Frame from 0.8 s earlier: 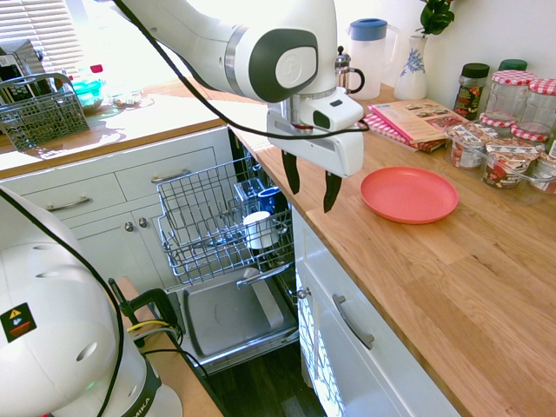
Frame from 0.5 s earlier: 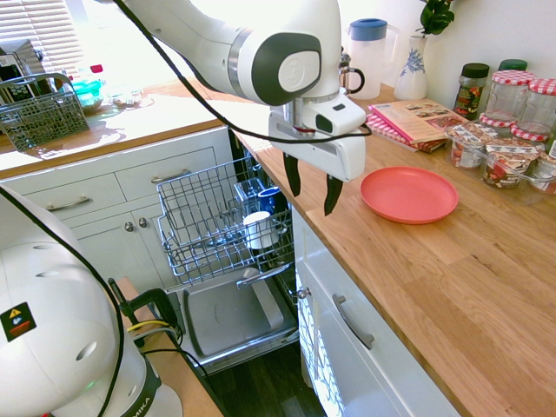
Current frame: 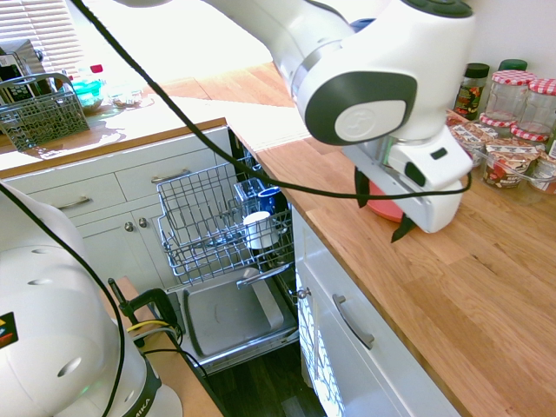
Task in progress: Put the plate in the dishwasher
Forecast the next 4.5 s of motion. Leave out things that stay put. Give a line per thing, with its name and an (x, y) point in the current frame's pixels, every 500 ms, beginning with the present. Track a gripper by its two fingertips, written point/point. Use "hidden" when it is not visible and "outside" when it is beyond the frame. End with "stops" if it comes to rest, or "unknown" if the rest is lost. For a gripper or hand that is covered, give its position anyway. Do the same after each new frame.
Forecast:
red plate: (408, 195) (408, 195) (408, 195) (403, 191) (399, 188) (360, 141) (281, 140) (202, 178) (205, 193) (200, 210)
robot gripper: (361, 208)/(392, 242) (400, 192)/(428, 227) (413, 189)/(438, 221) (415, 198)/(430, 217) (421, 208)/(425, 214) (389, 142)/(393, 147) (304, 126)/(308, 130) (209, 156)/(213, 157) (205, 169)/(209, 166) (188, 188)/(195, 185)

